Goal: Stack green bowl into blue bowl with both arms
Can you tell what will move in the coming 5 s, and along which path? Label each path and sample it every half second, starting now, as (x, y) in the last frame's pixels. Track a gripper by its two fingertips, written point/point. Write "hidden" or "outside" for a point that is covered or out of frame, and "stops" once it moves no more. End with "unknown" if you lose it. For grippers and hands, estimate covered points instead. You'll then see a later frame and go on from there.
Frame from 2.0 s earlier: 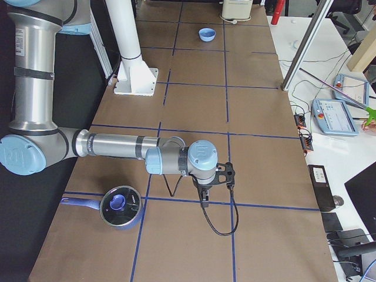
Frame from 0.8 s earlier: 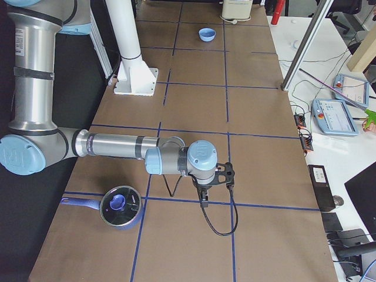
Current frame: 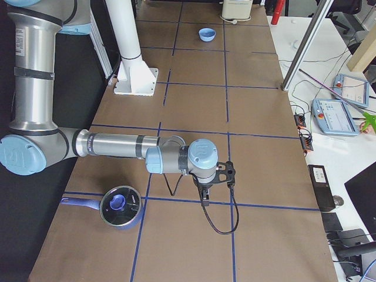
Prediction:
blue bowl: (207, 35) (207, 35) (207, 35) (207, 35) (207, 35) (210, 36) (216, 37) (212, 52) (206, 70) (204, 79) (204, 80)
robot's left gripper: outside/(209, 3) (207, 13)/(208, 16) (204, 25)/(206, 28) (203, 31)/(205, 34) (203, 34)/(205, 37) (205, 36)/(205, 37) (211, 37)/(211, 37) (205, 58)/(205, 59) (199, 74)/(199, 74) (199, 75)/(200, 76) (205, 59)/(210, 62)
robot's right gripper: (204, 179)/(205, 201) (204, 179)/(205, 200) (204, 179)/(205, 201) (204, 179)/(205, 200) (204, 179)/(205, 201) (204, 179)/(205, 201) (204, 179)/(205, 201) (205, 178)/(206, 199) (205, 177)/(206, 198) (209, 171)/(211, 192) (213, 167)/(215, 188)

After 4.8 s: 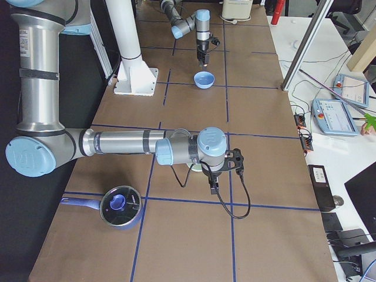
green bowl: (197, 162) (197, 162) (197, 162) (198, 161) (198, 159) (204, 145) (216, 121) (223, 99) (218, 86) (213, 73) (209, 69)
robot's left gripper: (200, 69)/(204, 72) (209, 46)/(216, 49) (209, 31)/(215, 34) (210, 27)/(215, 30) (211, 26)/(215, 29) (211, 26)/(215, 29) (210, 27)/(214, 31) (212, 26)/(216, 31) (216, 24)/(219, 30) (221, 17)/(222, 24) (222, 14)/(224, 21)
robot's right gripper: (211, 168)/(214, 189) (213, 162)/(214, 182) (209, 154)/(207, 171) (204, 159)/(201, 176) (201, 163)/(199, 178) (200, 168)/(199, 171) (208, 147)/(208, 148) (222, 112)/(222, 112) (222, 91)/(222, 92) (214, 80)/(214, 81) (206, 80)/(206, 80)

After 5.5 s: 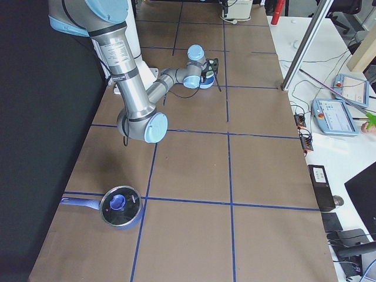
green bowl: (205, 70) (204, 77) stops
robot's left gripper: (223, 14)/(224, 21) (223, 14)/(224, 21) (222, 14)/(223, 21) (222, 7)/(221, 14) outside/(219, 5) outside/(212, 3) outside/(210, 3) stops
robot's right gripper: (205, 78)/(205, 79) (208, 73)/(207, 82) (212, 73)/(210, 86) (220, 89)/(221, 102) (226, 122)/(231, 137) (221, 155)/(227, 172) (211, 170)/(214, 190) (201, 179)/(201, 201) (200, 182)/(200, 204) stops

